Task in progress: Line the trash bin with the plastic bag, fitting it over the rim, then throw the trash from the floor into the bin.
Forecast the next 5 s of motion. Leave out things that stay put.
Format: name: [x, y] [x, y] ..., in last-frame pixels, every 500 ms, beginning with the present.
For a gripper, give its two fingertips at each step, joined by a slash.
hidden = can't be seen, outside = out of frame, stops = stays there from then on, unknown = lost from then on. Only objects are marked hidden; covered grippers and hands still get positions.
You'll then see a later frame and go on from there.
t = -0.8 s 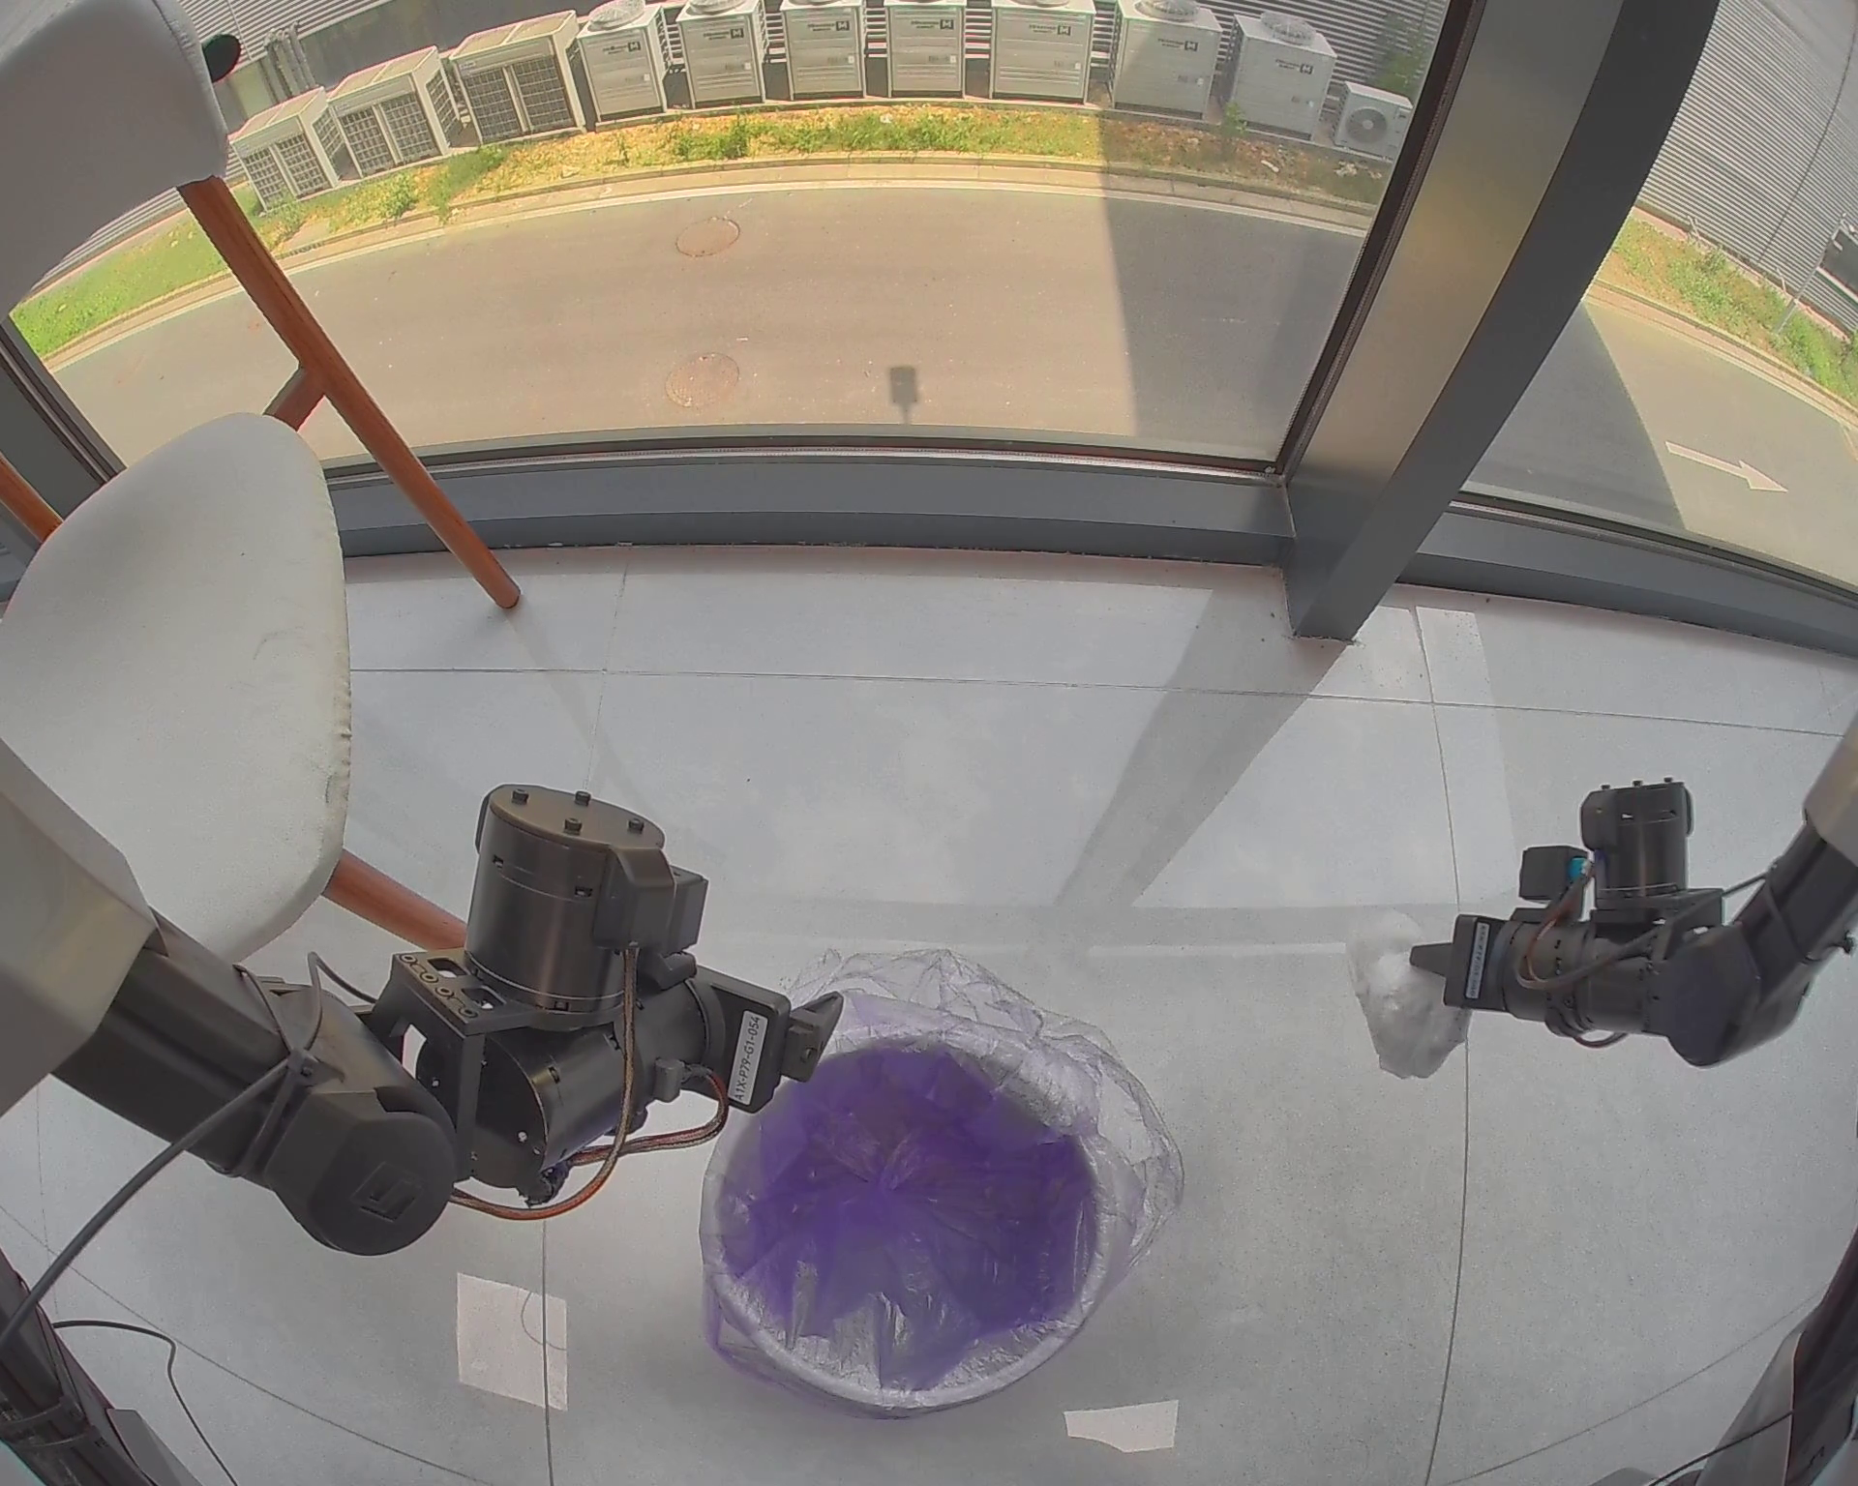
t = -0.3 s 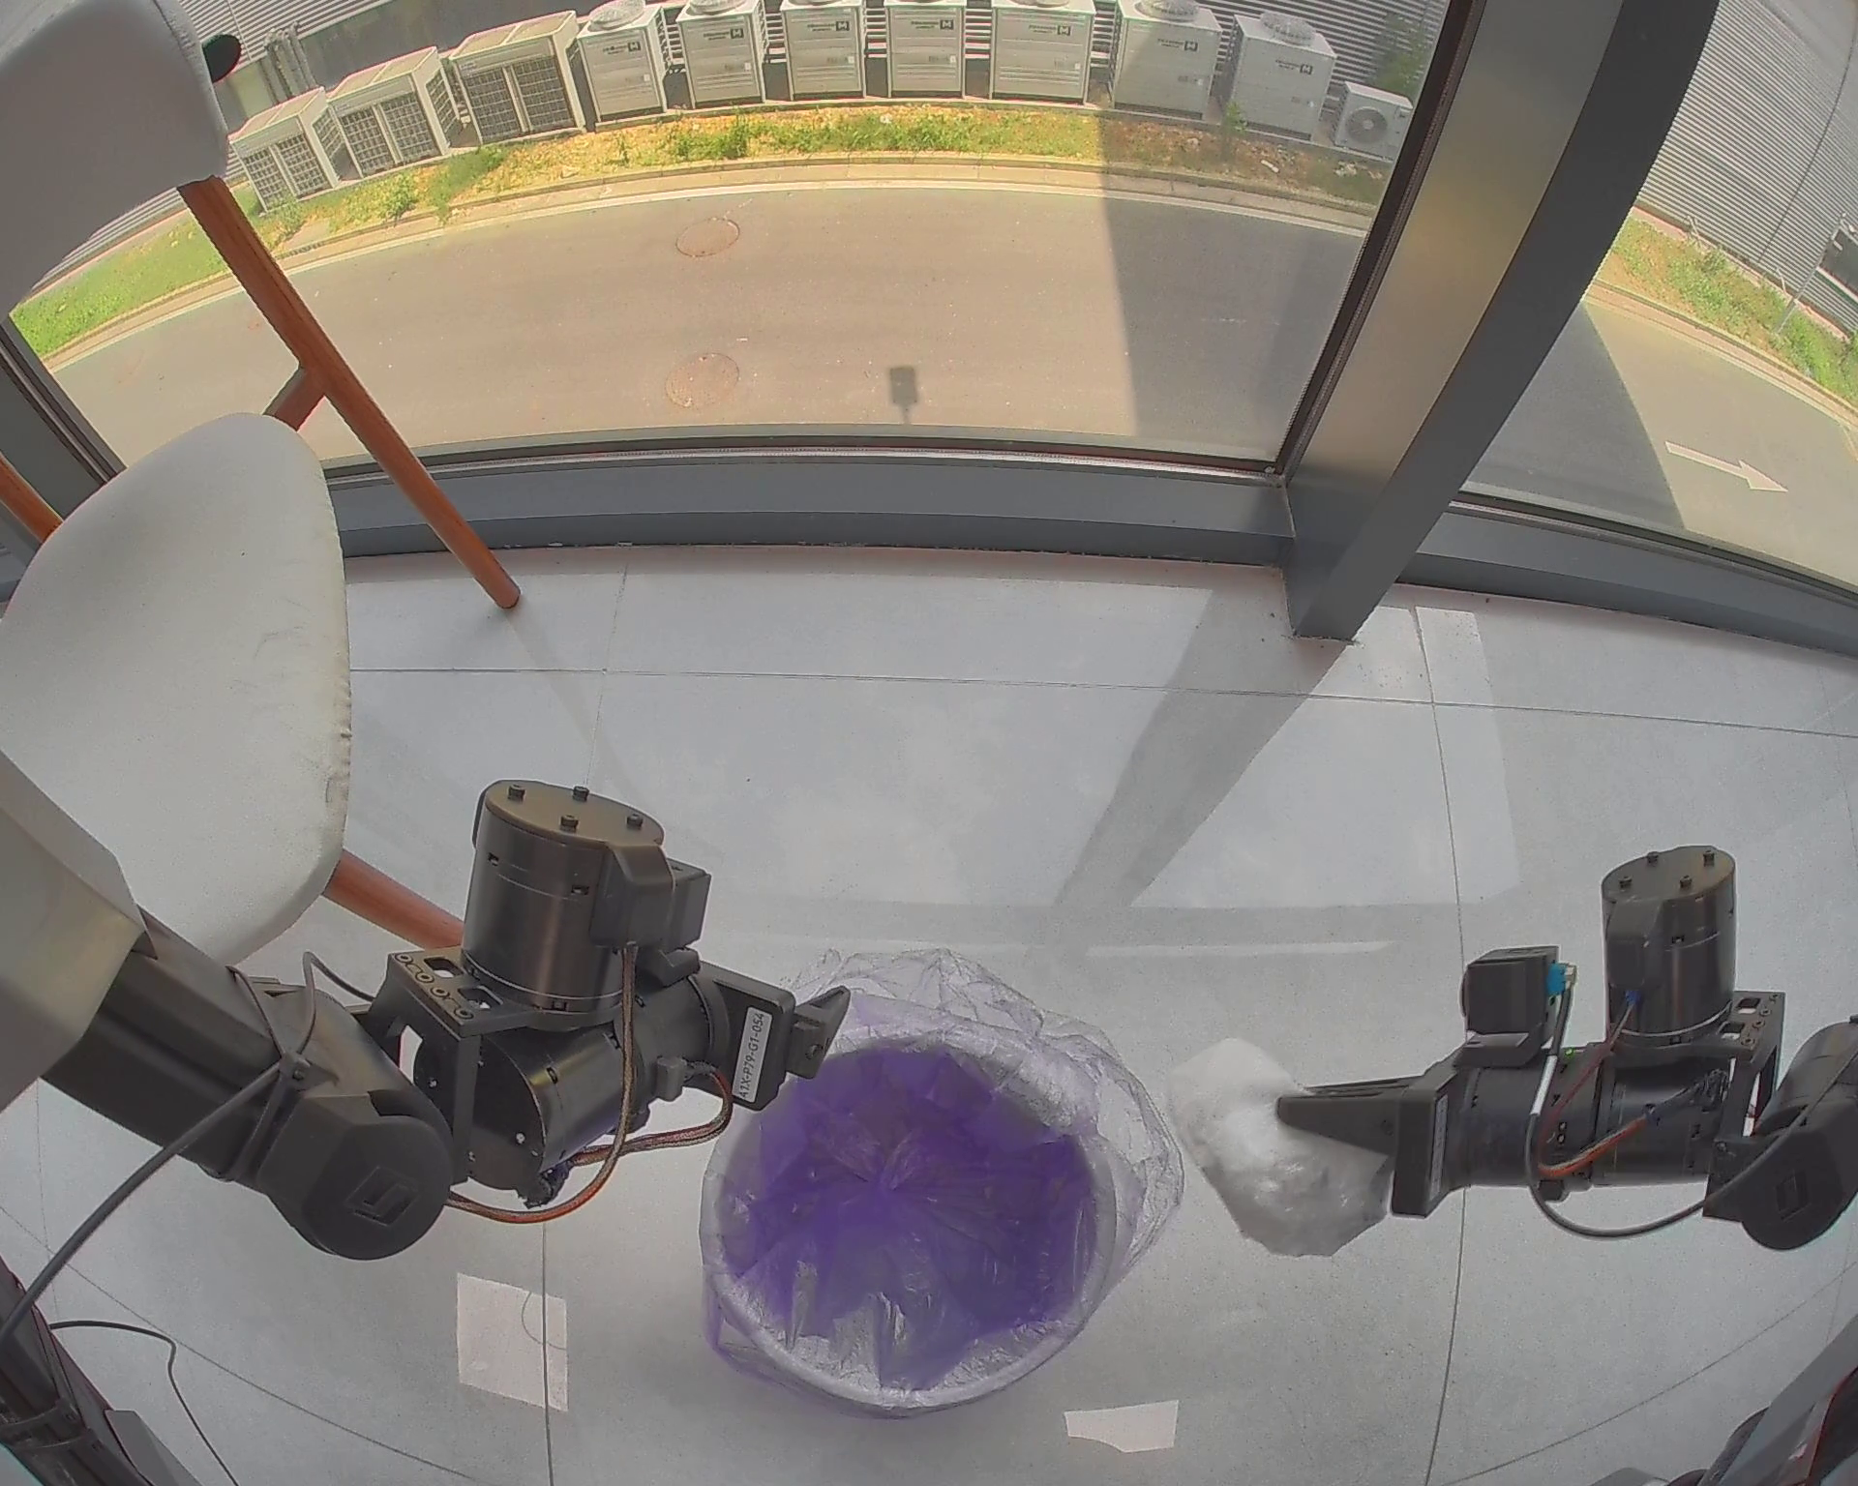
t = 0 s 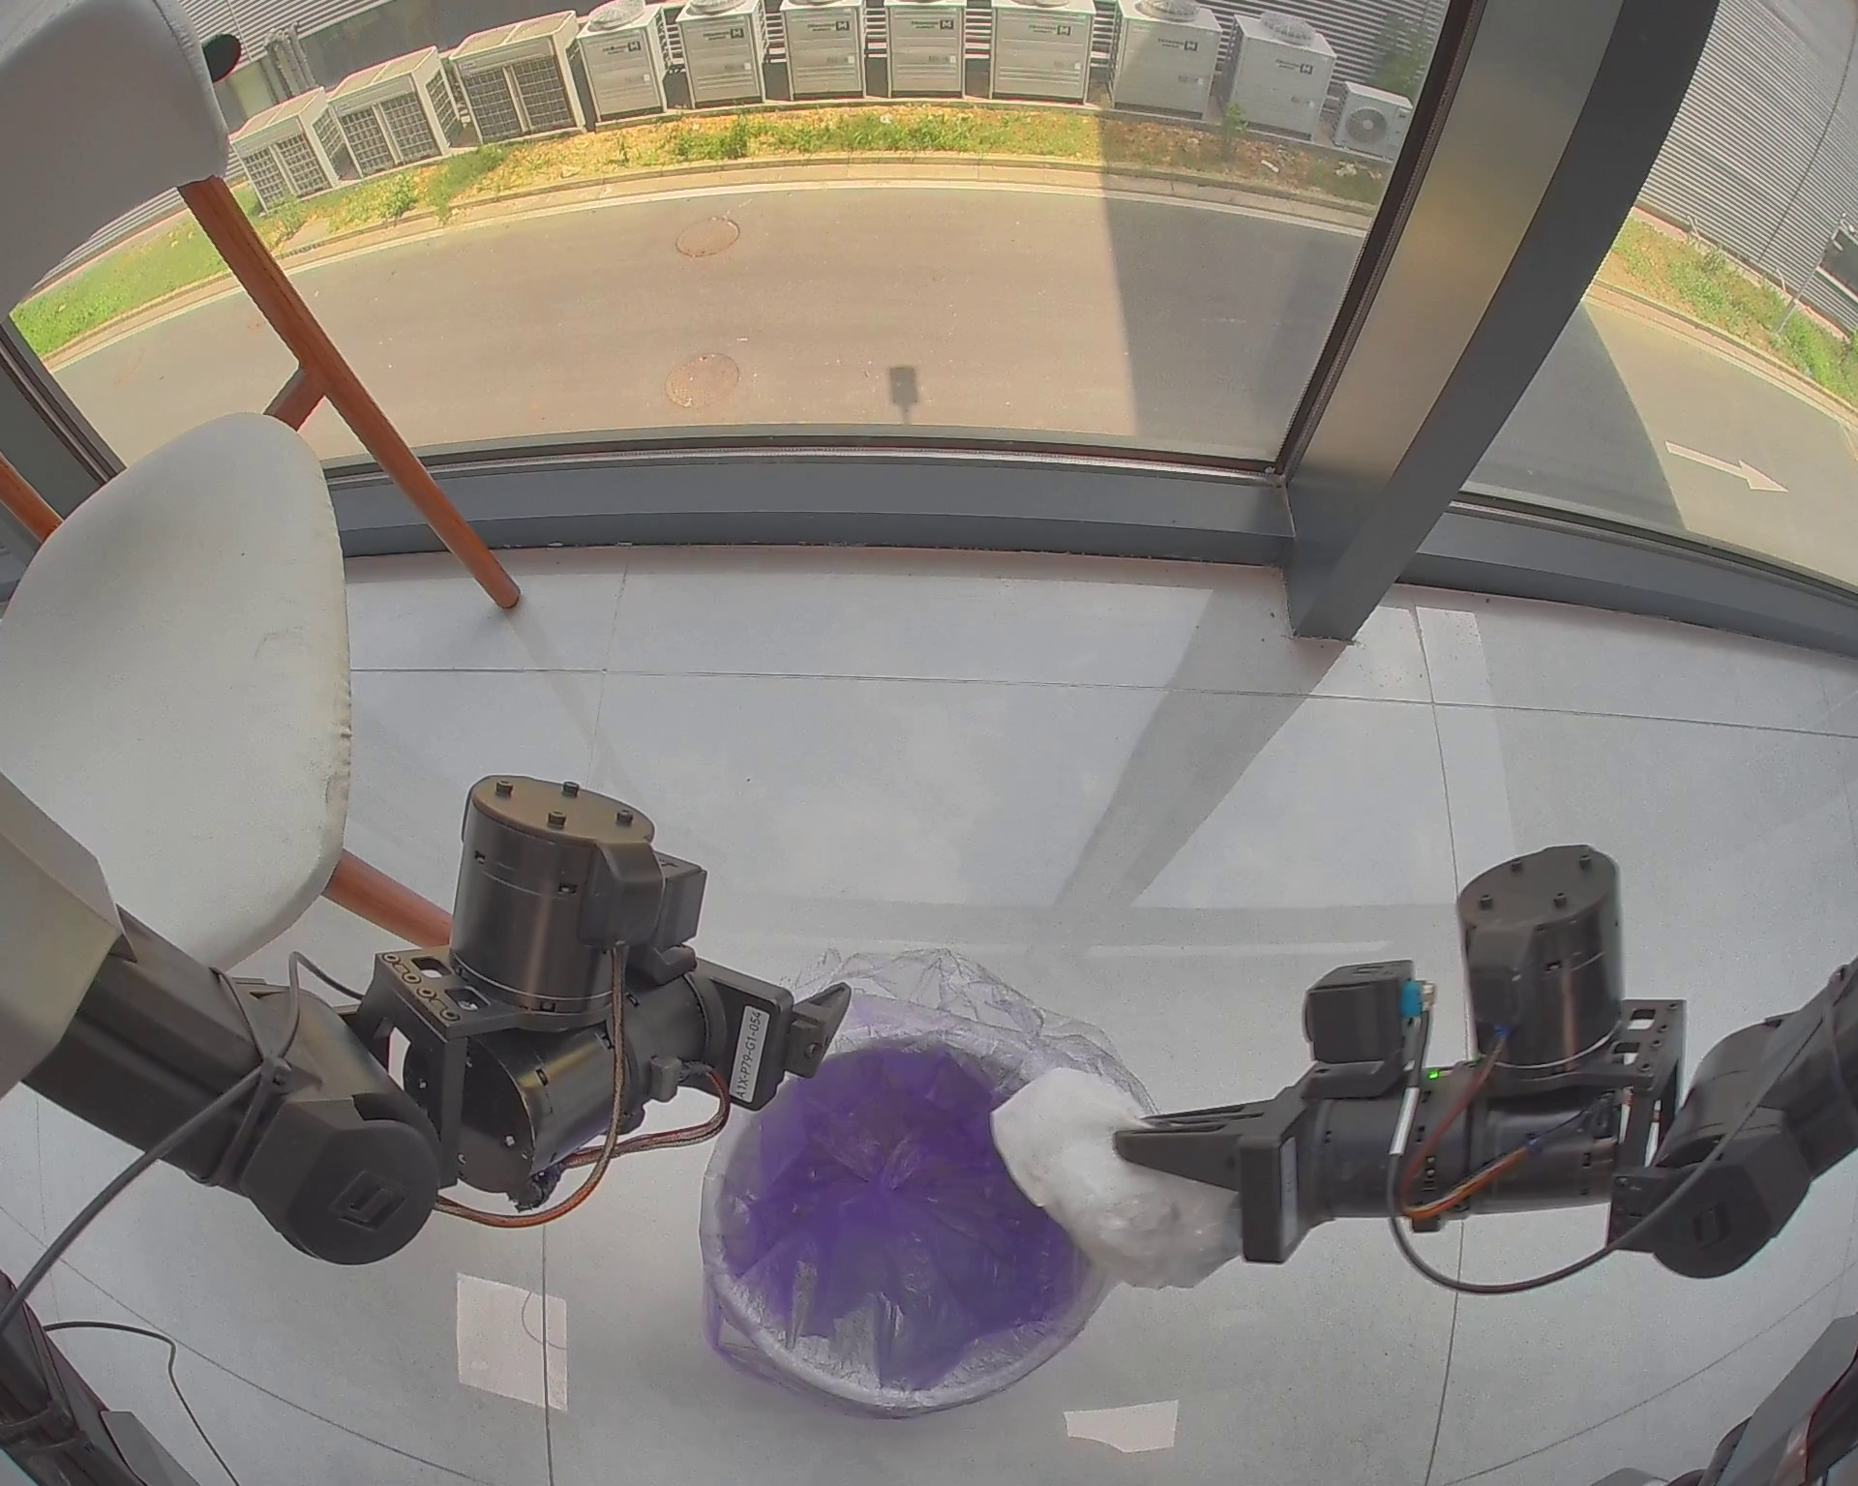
crumpled white trash: [1118, 1178] [941, 1167] [920, 1193] stops
robot's left gripper: [666, 938]/[835, 997] [664, 946]/[834, 1009] [657, 950]/[827, 1017] [645, 970]/[816, 1040] [618, 971]/[792, 1044] [424, 1020]/[596, 1115] [70, 1036]/[201, 1082] [26, 1174]/[142, 1210] [102, 1253]/[237, 1327] stops
robot's right gripper: [1135, 1137]/[1143, 1132] [955, 1139]/[963, 1134] [930, 1172]/[939, 1167] [872, 1184]/[987, 1125] [934, 1067]/[1067, 1008] [1354, 899]/[1463, 880] [1668, 948]/[1749, 945] [1734, 1185]/[1827, 1132] [1753, 1233]/[1850, 1174] stops

